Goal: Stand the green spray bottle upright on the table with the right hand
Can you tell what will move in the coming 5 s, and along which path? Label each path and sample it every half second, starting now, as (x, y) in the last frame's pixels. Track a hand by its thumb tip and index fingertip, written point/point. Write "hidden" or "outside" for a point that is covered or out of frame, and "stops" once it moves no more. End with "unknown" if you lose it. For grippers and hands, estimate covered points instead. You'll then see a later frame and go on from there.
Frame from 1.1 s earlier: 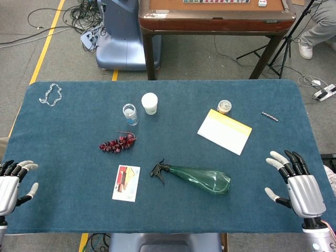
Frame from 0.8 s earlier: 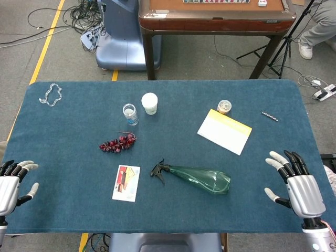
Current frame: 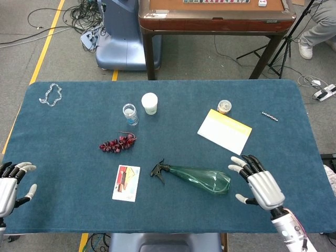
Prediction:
green spray bottle: (196, 177) (196, 177) (194, 172) (192, 165) (192, 160) (193, 160) (193, 159) (193, 156) (192, 153) (194, 152) (201, 154)
left robot hand: (35, 185)/(36, 167) (34, 186)/(35, 168) (32, 186)/(32, 170) (29, 187)/(30, 170) (27, 187)/(28, 171) (25, 188)/(25, 172) (23, 189)/(23, 173) (23, 189)/(23, 173) (23, 189)/(23, 172) (25, 188)/(26, 172) (27, 188)/(27, 172)
right robot hand: (236, 195)/(229, 167) (220, 197)/(210, 164) (214, 188)/(204, 155) (210, 179)/(199, 146) (203, 174)/(189, 144) (187, 174)/(172, 151) (177, 172)/(164, 153) (177, 170)/(165, 153) (176, 164)/(169, 148) (183, 157)/(180, 143) (193, 154)/(192, 139)

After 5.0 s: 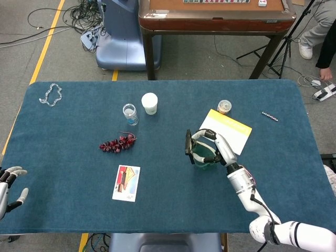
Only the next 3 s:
green spray bottle: (201, 154) (191, 153) (188, 156) (188, 157) (187, 155) (184, 153) (182, 153)
right robot hand: (193, 154)/(192, 139) (192, 152)/(189, 140) (189, 159)/(186, 134) (188, 162)/(188, 125) (188, 158)/(190, 119) (189, 158)/(190, 117) (203, 160)/(204, 122)

